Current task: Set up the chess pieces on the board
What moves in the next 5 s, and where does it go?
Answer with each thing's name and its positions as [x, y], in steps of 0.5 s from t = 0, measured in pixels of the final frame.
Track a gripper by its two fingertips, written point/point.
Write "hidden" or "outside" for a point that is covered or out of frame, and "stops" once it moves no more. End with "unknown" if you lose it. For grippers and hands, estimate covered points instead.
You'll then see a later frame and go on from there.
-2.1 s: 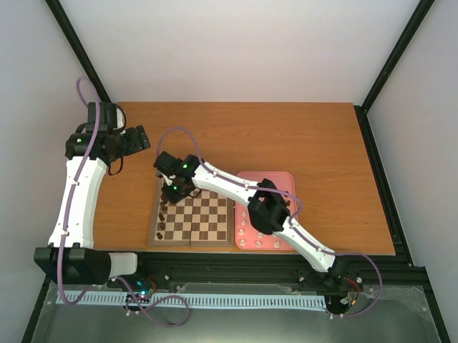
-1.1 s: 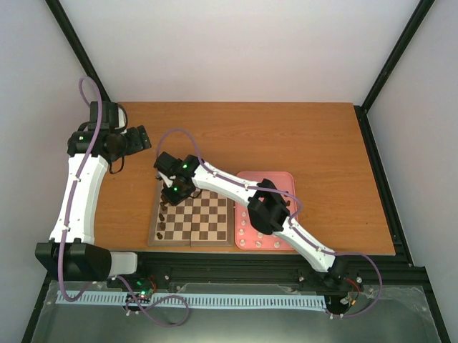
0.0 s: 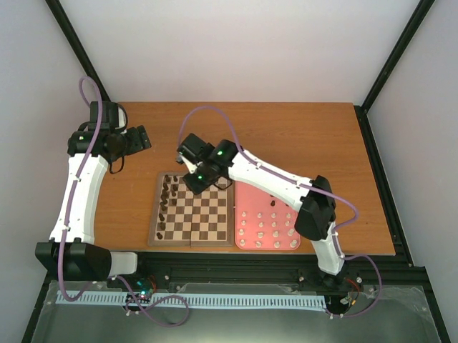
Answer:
robot's right gripper: [191, 188]/[196, 184] [224, 196]/[225, 196] [262, 191]/[275, 189] [267, 196]/[277, 195] [272, 195]/[274, 195] [249, 181]/[251, 181] [180, 207]/[181, 206] [174, 209]/[176, 208] [172, 212]/[174, 211] stops

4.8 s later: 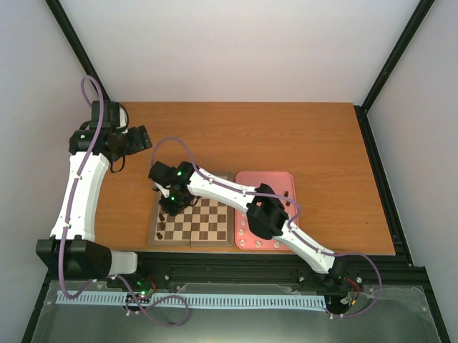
robot's right gripper: [170, 215]/[175, 211] [169, 215]/[177, 209] [172, 205]/[181, 198] [243, 189]/[254, 185] [265, 205]/[277, 202] [270, 203]/[277, 202] [272, 202]/[274, 202] [269, 193]/[271, 193] [201, 196]/[203, 195] [178, 213]/[179, 211] [173, 218]/[175, 217]

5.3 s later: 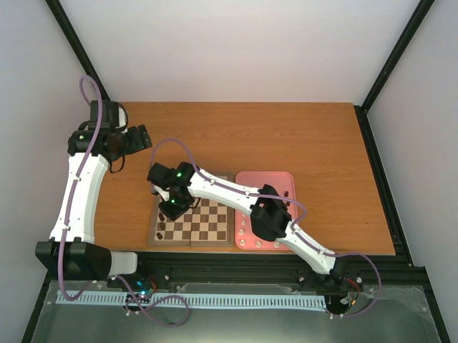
robot's right gripper: [172, 218]/[174, 217] [170, 216]/[172, 215] [170, 218]/[172, 216] [169, 220]/[174, 215] [173, 209]/[179, 204] [180, 211]/[180, 211] [180, 219]/[181, 219] [177, 220]/[177, 219] [173, 218]/[174, 218] [182, 216]/[183, 216] [182, 204]/[182, 204]

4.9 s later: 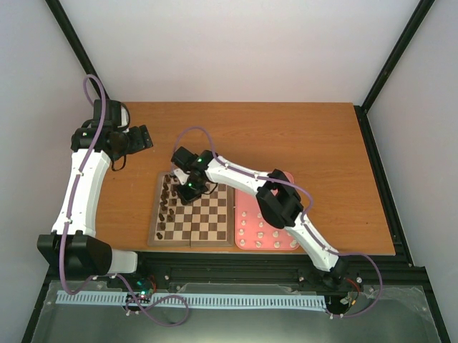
robot's right gripper: [183, 204]/[183, 204] [179, 204]/[179, 204] [177, 204]/[178, 204] [176, 204]/[176, 203] [188, 200]/[192, 198] [258, 178]/[272, 176] [279, 193]/[292, 192] [282, 194]/[290, 194] [285, 194]/[287, 194] [245, 177]/[247, 177] [179, 214]/[180, 213]

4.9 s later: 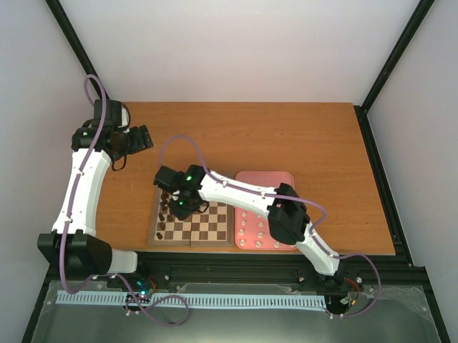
robot's right gripper: [184, 212]/[185, 211] [172, 220]/[174, 219] [170, 228]/[172, 227] [169, 228]/[170, 227] [167, 228]/[168, 227] [166, 227]/[167, 226] [168, 226]/[169, 225] [170, 226]/[172, 225] [171, 228]/[174, 225] [170, 230]/[174, 225] [167, 229]/[171, 226]

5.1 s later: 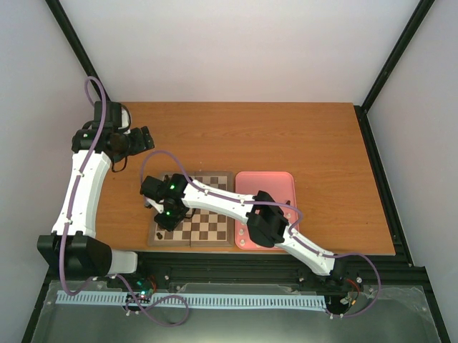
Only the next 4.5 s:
robot's right gripper: [167, 229]/[171, 226] [166, 229]/[171, 224] [172, 218]/[180, 208] [271, 194]/[286, 192] [281, 207]/[293, 207] [284, 204]/[292, 205] [287, 204]/[291, 204] [280, 192]/[281, 192] [200, 209]/[202, 208] [172, 229]/[173, 228]

